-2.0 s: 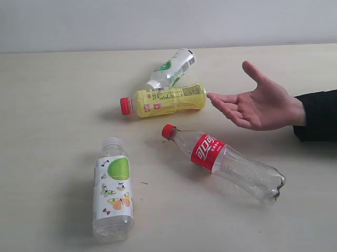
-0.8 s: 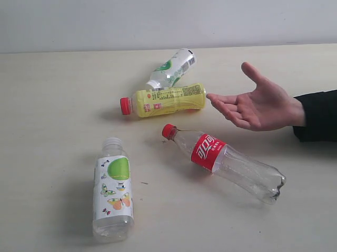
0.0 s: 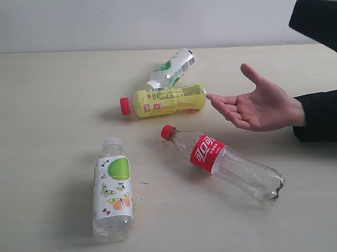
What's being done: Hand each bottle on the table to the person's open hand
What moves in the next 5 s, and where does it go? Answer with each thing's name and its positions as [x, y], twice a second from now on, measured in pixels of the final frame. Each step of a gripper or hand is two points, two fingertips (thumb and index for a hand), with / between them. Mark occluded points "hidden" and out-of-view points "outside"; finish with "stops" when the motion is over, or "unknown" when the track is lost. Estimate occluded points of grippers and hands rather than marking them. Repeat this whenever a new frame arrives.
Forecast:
clear cola bottle with red label: [225, 164] [225, 164] [225, 163] [225, 164] [225, 164] [225, 164] [225, 163] [225, 163] [225, 164] [224, 166] [237, 152]
robot's right gripper: [290, 15]/[290, 15] outside outside [235, 40]/[235, 40] [211, 65]/[211, 65] [189, 118]/[190, 118] [220, 149]/[225, 145] [220, 180]/[242, 151] [216, 190]/[236, 161] [218, 187]/[234, 164] [227, 173]/[247, 151]

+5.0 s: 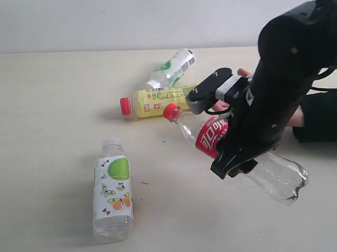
clear cola bottle with red label: [237, 152] [266, 122] [281, 91] [266, 98] [254, 104] [258, 106] [257, 104] [255, 102] [253, 104] stops
person's hand: [240, 70]/[207, 98] [242, 74]/[206, 101] [244, 77]/[207, 101] stops
robot's right gripper: [227, 173]/[247, 151] [245, 139]/[275, 121] [253, 102]/[288, 97] [235, 121]/[264, 117] [235, 117]/[264, 113] [239, 118]/[268, 112] [236, 114]/[265, 109] [236, 113]/[264, 107] [234, 115]/[262, 109] [232, 116]/[264, 109] [231, 116]/[265, 109]

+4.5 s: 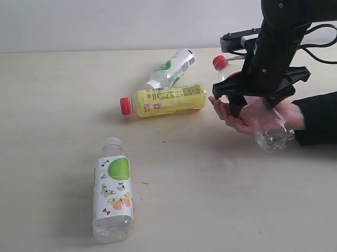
clear cola bottle with red label: [253, 105] [252, 105] [252, 105] [252, 105] [252, 105] [255, 94] [259, 89] hidden hidden hidden hidden
person's hand: [245, 78]/[210, 98] [245, 78]/[212, 97] [245, 79]/[214, 96] [246, 79]/[215, 94] [246, 79]/[216, 91] [249, 60]/[220, 78] [252, 52]/[223, 71] outside outside outside outside
robot's right gripper: [232, 116]/[264, 109] [231, 116]/[265, 109] [231, 115]/[266, 108] [232, 108]/[267, 99] [262, 71]/[264, 70] [312, 93]/[312, 93] outside outside outside outside outside

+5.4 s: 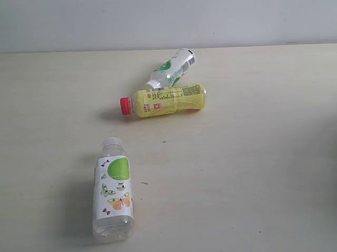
person's hand: outside outside [246, 59]/[211, 86] [240, 73]/[208, 103] [239, 78]/[208, 107] [239, 78]/[208, 106] [240, 77]/[208, 104] stops
robot's right gripper: outside outside outside outside [213, 97]/[213, 97] [178, 139]/[180, 137] [121, 162]/[127, 159] [106, 187]/[146, 166] [92, 174]/[138, 161] [88, 180]/[133, 166] [93, 193]/[137, 179]

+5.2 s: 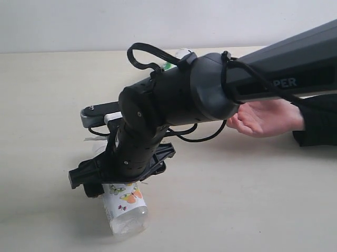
clear bottle with butterfly label: [120, 188] [123, 180] [146, 139] [254, 74] [257, 95] [259, 117] [258, 117] [258, 116] [271, 103] [290, 82] hidden
person's hand: [240, 79]/[210, 103] [240, 80]/[209, 103] [240, 82]/[208, 102] [242, 83]/[208, 103] [245, 86]/[210, 103] [247, 89]/[211, 103] [248, 89]/[212, 101] [249, 89]/[213, 100] [259, 70]/[227, 78] [273, 42]/[248, 46] outside
robot's right gripper: [93, 193]/[137, 178] [106, 197]/[138, 182] [111, 152]/[148, 135] [242, 76]/[282, 69] [246, 108]/[281, 103] [236, 120]/[268, 116] [233, 122]/[274, 116] [238, 112]/[280, 103] [282, 59]/[315, 51] outside outside

